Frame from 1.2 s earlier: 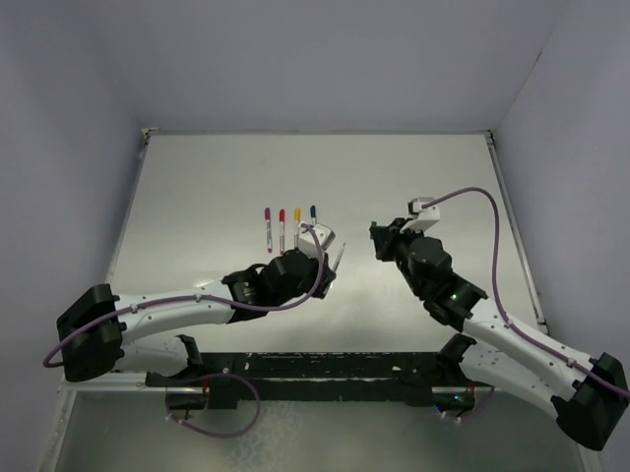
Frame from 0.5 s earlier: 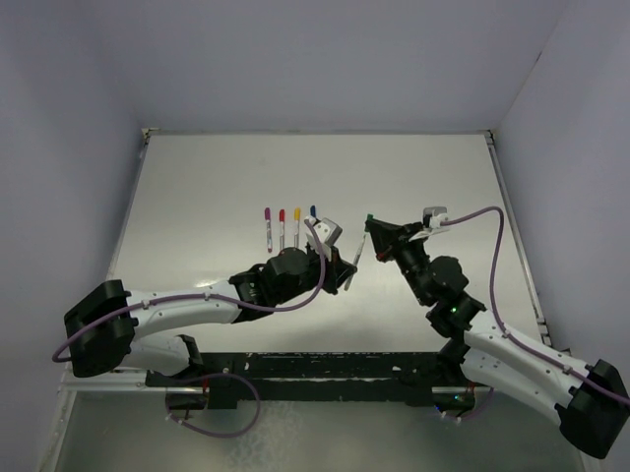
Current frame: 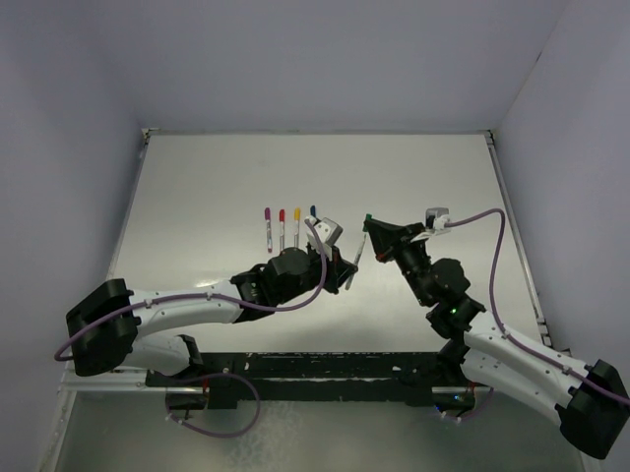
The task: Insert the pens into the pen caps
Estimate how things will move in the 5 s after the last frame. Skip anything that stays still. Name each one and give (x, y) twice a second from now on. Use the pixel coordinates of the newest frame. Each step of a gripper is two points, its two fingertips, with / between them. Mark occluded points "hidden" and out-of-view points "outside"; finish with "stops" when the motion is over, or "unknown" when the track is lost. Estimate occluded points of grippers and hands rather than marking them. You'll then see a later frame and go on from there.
white marker pen: (355, 262) (355, 261) (354, 260) (352, 259) (350, 258) (347, 255) (344, 252) (339, 252) (339, 234) (340, 222) (331, 225)
green pen cap: (367, 222) (367, 223) (364, 225) (362, 229) (356, 233) (352, 231) (349, 228) (344, 227) (343, 209) (342, 198) hidden
robot's left gripper: (356, 267)/(356, 267) (355, 265)/(355, 265) (355, 265)/(355, 265) (353, 263)/(353, 263) (351, 260)/(351, 260) (347, 255)/(347, 255) (345, 251)/(345, 251) (340, 250)/(340, 250) (340, 236)/(340, 236) (341, 225)/(341, 225) (328, 228)/(328, 228)
robot's right gripper: (368, 219)/(368, 219) (369, 220)/(369, 220) (365, 222)/(366, 222) (363, 226)/(363, 225) (356, 230)/(356, 230) (350, 231)/(350, 231) (347, 230)/(347, 230) (342, 230)/(342, 230) (342, 236)/(355, 234) (370, 233)/(387, 231) (378, 241)/(396, 240)

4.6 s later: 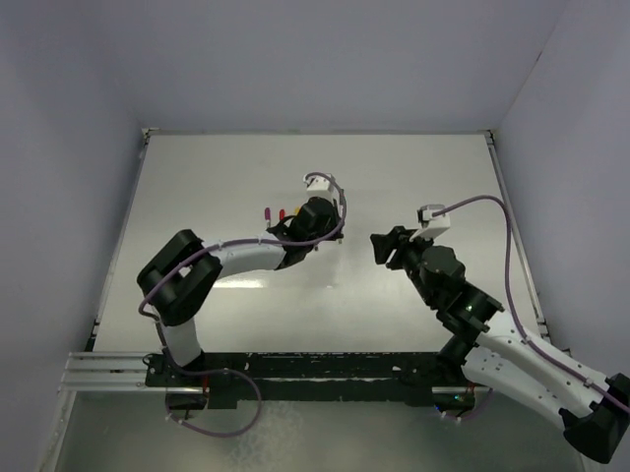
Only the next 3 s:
white marker pen: (341, 220) (329, 225) stops
green pen cap: (342, 197) hidden hidden hidden hidden hidden (329, 206)
robot's left gripper: (341, 222)/(341, 222) (327, 227)/(328, 227) (325, 226)/(332, 225) (327, 224)/(334, 224) (272, 207)/(304, 205) (207, 224)/(242, 212) unknown
robot's right gripper: (373, 234)/(390, 233) (378, 242)/(395, 241) (376, 244)/(394, 243) (378, 243)/(396, 242) (421, 240)/(441, 245) (457, 250)/(475, 261) unknown

